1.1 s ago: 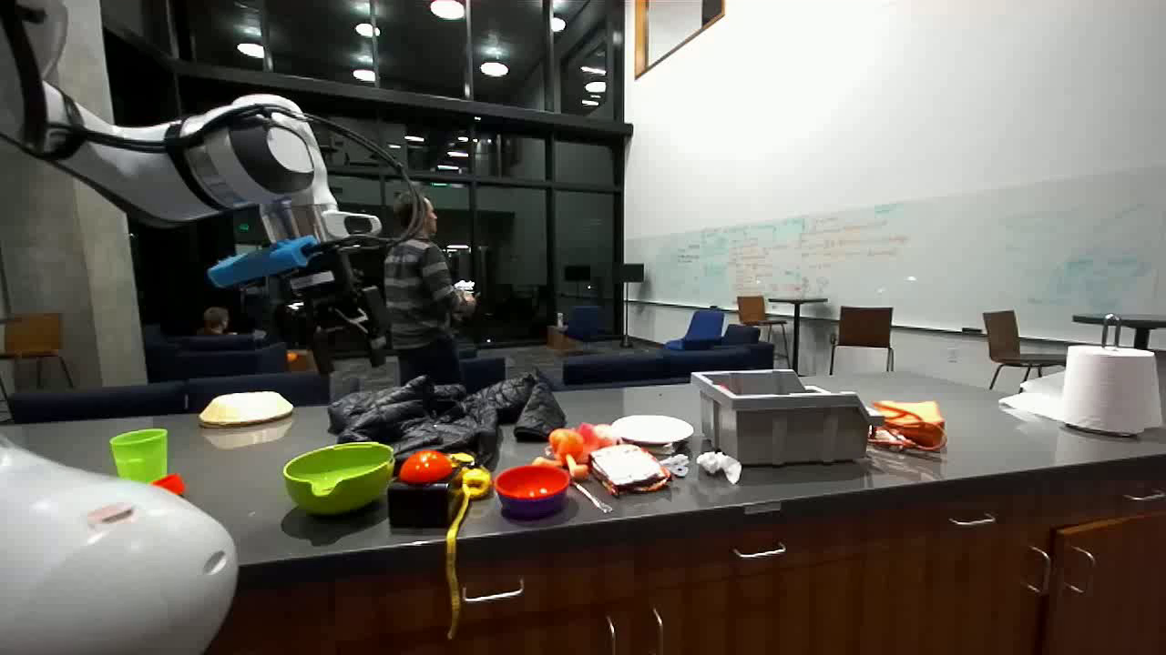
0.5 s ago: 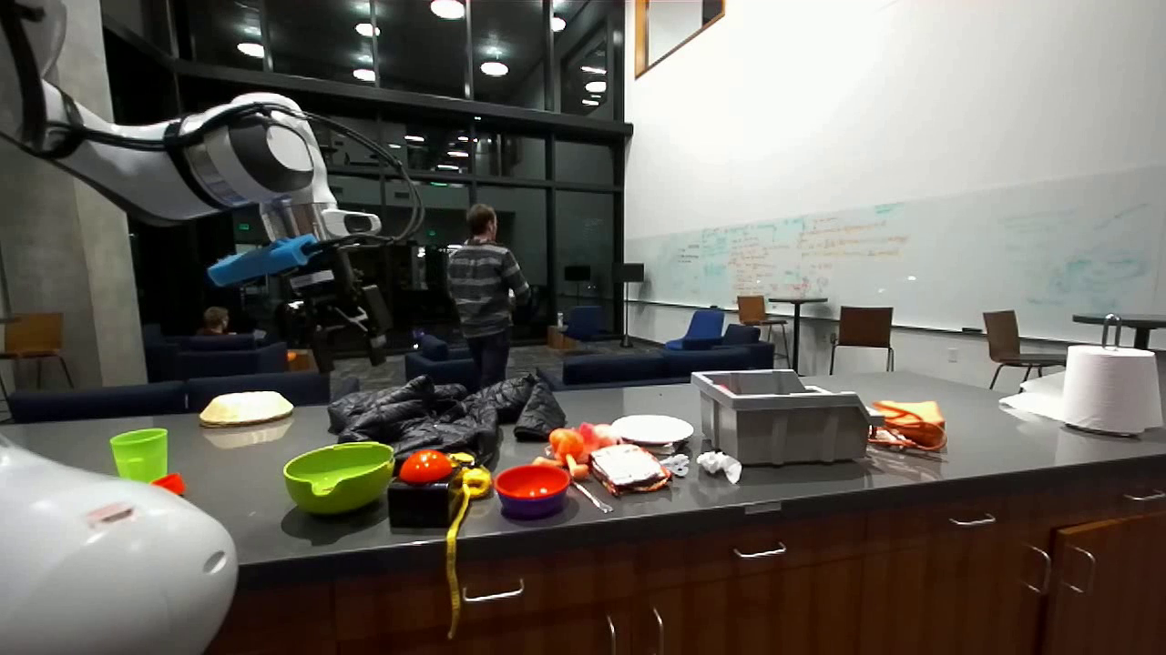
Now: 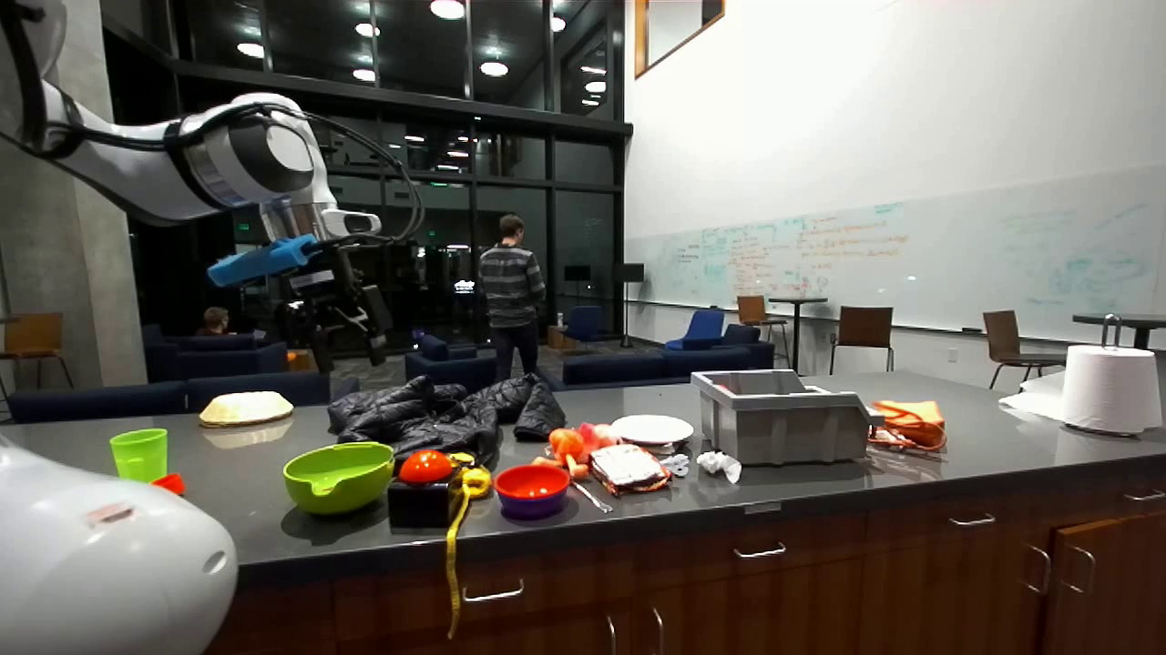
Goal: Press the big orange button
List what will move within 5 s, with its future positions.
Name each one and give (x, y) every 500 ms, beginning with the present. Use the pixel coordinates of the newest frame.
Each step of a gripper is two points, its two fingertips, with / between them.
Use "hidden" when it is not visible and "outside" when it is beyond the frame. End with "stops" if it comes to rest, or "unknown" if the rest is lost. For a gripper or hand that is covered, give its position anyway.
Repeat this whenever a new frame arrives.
gripper: (379, 365)/(331, 373) (380, 379)/(331, 382) (387, 406)/(337, 403) (388, 425)/(337, 420) (398, 426)/(348, 422) (403, 413)/(368, 410) (394, 413)/(389, 412) (397, 410)/(397, 410) (412, 411)/(412, 411) (406, 428)/(405, 428) (404, 439)/(404, 439)

